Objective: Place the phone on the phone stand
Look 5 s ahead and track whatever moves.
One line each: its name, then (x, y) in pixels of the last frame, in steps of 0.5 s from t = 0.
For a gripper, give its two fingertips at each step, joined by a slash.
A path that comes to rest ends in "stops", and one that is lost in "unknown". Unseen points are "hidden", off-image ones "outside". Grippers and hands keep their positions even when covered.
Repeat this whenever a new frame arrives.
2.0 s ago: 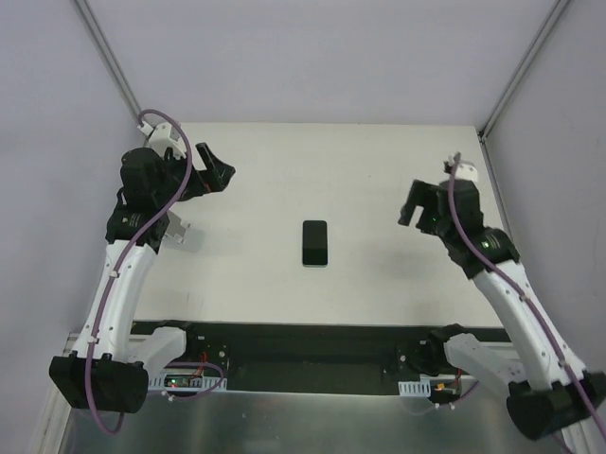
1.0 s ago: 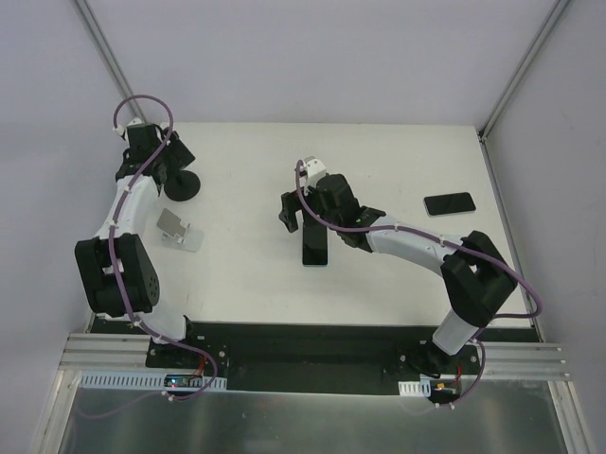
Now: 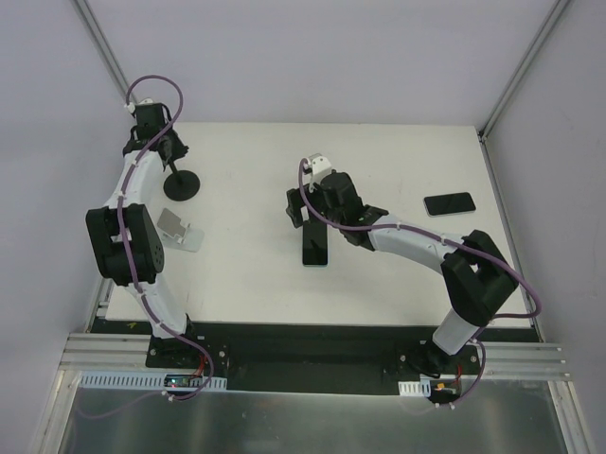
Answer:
black phone with teal edge: (315, 243) (315, 243) (315, 243) (315, 243) (315, 243) (313, 242) (316, 243) (327, 247) (329, 253) (329, 255) (323, 254)
black round-base phone stand: (177, 172) (214, 188) (258, 210) (259, 218) stops
robot's left gripper: (177, 152)/(181, 150) (219, 173)/(224, 171) (257, 202)/(262, 203) (238, 198)/(263, 206) (230, 191)/(262, 199) (232, 192)/(264, 199) (234, 193)/(265, 201) (250, 195)/(276, 201) (256, 186)/(280, 191) (251, 192)/(277, 199) (246, 190)/(272, 200)
robot's right gripper: (288, 210)/(314, 196) (298, 214)/(326, 203) (305, 225)/(335, 218) (308, 239)/(339, 239) (299, 247)/(330, 244) (301, 248)/(326, 247) (304, 247)/(326, 246) (316, 252)/(338, 248) (318, 259)/(341, 257) (315, 261)/(342, 258) (314, 256)/(334, 253)

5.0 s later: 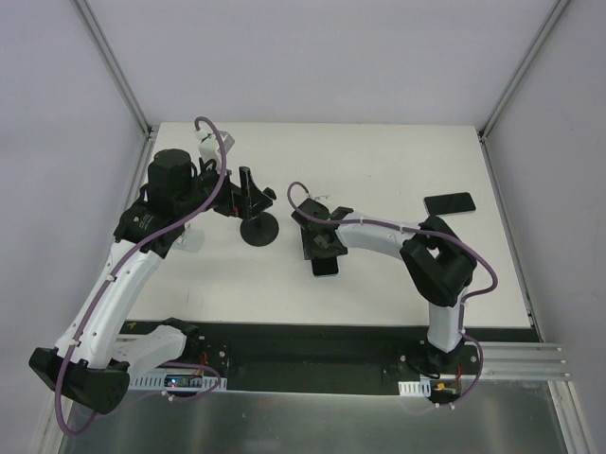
black phone with teal edge: (323, 253) (324, 259) (317, 256) (310, 256) (271, 224) (274, 236) (273, 236) (272, 223) (318, 207) (359, 220) (350, 229)
robot's left gripper: (246, 191)/(272, 200) (256, 196)/(282, 207) (285, 231)/(305, 243) (310, 260)/(311, 261) (259, 226)/(261, 226) (266, 241)/(267, 241) (266, 243)/(266, 244) (257, 227)/(263, 236) (233, 226)/(266, 227) (244, 208)/(265, 208) (256, 206)/(260, 206)
robot's right gripper: (314, 256)/(335, 253) (323, 262)/(344, 253) (309, 273)/(326, 255) (309, 277)/(325, 257) (291, 271)/(317, 249) (259, 269)/(271, 253) (284, 245)/(289, 235) (282, 214)/(282, 213) (332, 193)/(335, 193) (376, 213)/(378, 212) (361, 221)/(364, 220)

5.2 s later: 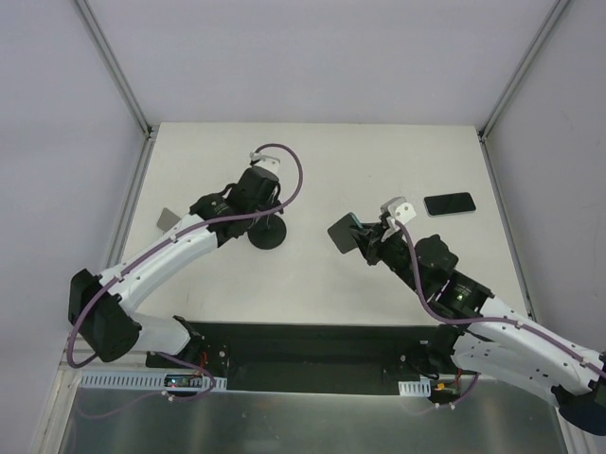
black phone with teal edge: (347, 233) (322, 262) (305, 286) (294, 290) (283, 270) (277, 255) (273, 252) (247, 246) (223, 245) (231, 243) (238, 239)
black round-base phone stand: (267, 221) (274, 234) stops
robot's left gripper: (256, 212)/(260, 213) (255, 208)/(281, 222) (293, 265)/(297, 289) (303, 296)/(303, 298) (284, 268)/(285, 270) (283, 254)/(286, 259) (290, 241)/(290, 243) (235, 217)/(238, 218) (224, 234)/(226, 235) (235, 226)/(238, 227) (230, 220)/(232, 221)
robot's right gripper: (349, 227)/(351, 226) (319, 256)/(320, 253) (305, 280)/(305, 277) (296, 284)/(296, 282) (289, 282)/(294, 248) (278, 281)/(278, 280) (276, 281)/(275, 280) (281, 243)/(307, 222) (282, 233)/(308, 218) (285, 228)/(299, 219) (287, 223)/(294, 218)

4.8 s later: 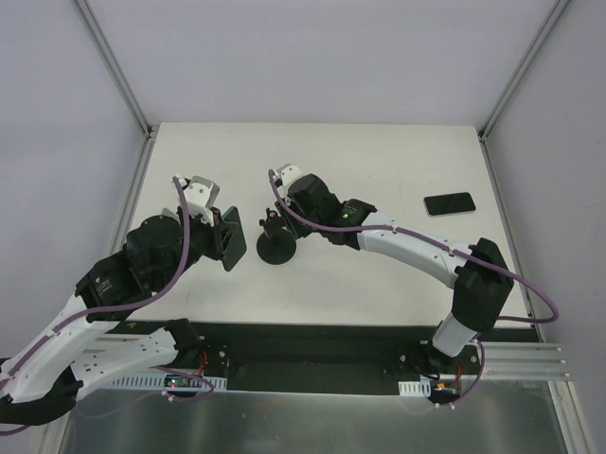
black phone with teal edge: (233, 238) (246, 239) (285, 237) (308, 240) (306, 244) (299, 241) hidden (273, 225) (293, 255) (293, 260) hidden
black round-base phone stand: (276, 236) (276, 236) (277, 242) (283, 250) (282, 253) (287, 247) (290, 219) (274, 228) (289, 265) (290, 268) (291, 270)
robot's left gripper: (234, 221)/(236, 222) (239, 221)/(242, 222) (292, 224)/(293, 226) (320, 232)/(320, 234) (317, 235)/(317, 236) (306, 230)/(306, 232) (300, 224)/(302, 226) (272, 205)/(274, 205) (295, 247)/(296, 249) (297, 223)/(311, 246) (248, 178)/(280, 201)
robot's right gripper: (287, 225)/(295, 219) (290, 220)/(291, 219) (291, 227)/(292, 226) (296, 234)/(296, 233) (295, 237)/(296, 236) (302, 234)/(303, 233) (319, 231)/(320, 231) (294, 230)/(327, 221) (305, 249)/(327, 224) (302, 256)/(326, 230) (280, 267)/(311, 243)

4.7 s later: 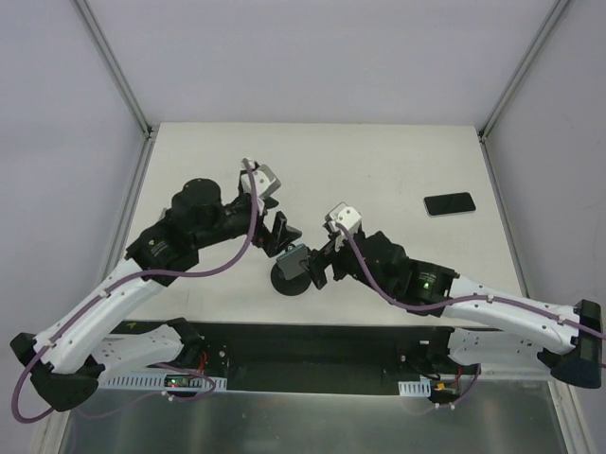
black phone with teal edge: (294, 261) hidden hidden hidden hidden hidden hidden hidden (352, 119) stops
black round-base phone stand: (291, 270) (291, 270) hidden hidden (301, 247) (328, 186) (348, 138) stops
robot's left gripper: (279, 203)/(301, 231) (235, 181)/(269, 200) (232, 190)/(264, 205) (232, 191)/(264, 206) (231, 191)/(262, 205) (232, 190)/(263, 202) (235, 190)/(264, 200) (234, 191)/(262, 199) (236, 194)/(264, 200) (155, 217)/(180, 190) (156, 235)/(172, 219)
robot's right gripper: (300, 262)/(327, 237) (275, 255)/(310, 236) (268, 254)/(301, 238) (271, 251)/(298, 238) (288, 222)/(316, 214) (329, 126)/(354, 123) (340, 102)/(364, 101) (341, 102)/(365, 103) (347, 102)/(380, 103) (343, 128)/(377, 133) (345, 178)/(377, 180)

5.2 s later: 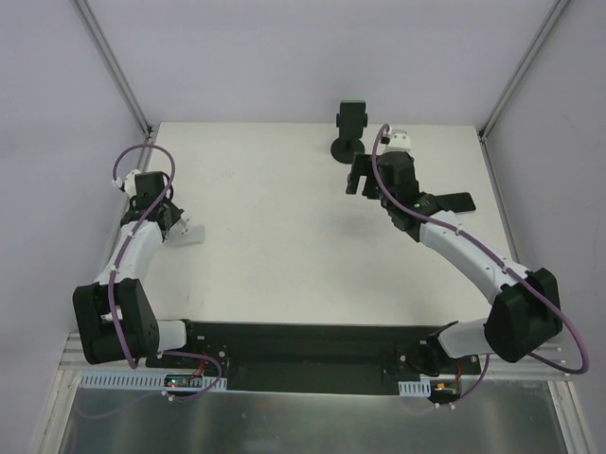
silver folding phone stand: (182, 228) (251, 221) (270, 234) (270, 234) (270, 234) (272, 230) (288, 197) (306, 150) (300, 152) stops
robot's left gripper: (169, 218)/(170, 217) (266, 209)/(267, 209) (240, 203)/(267, 204) (155, 188)/(189, 173) (156, 194)/(189, 179) (162, 195)/(193, 180) (168, 194)/(196, 178) (173, 192)/(199, 177) (176, 193)/(201, 179) (192, 191)/(217, 178) (245, 171)/(273, 163)
robot's right gripper: (349, 177)/(382, 179) (342, 176)/(374, 173) (285, 199)/(313, 188) (241, 211)/(271, 196) (253, 212)/(283, 199) (255, 220)/(277, 210) (271, 177)/(292, 174) (303, 137)/(322, 137) (287, 138)/(315, 135) (314, 115)/(349, 112) (447, 161)/(469, 185)

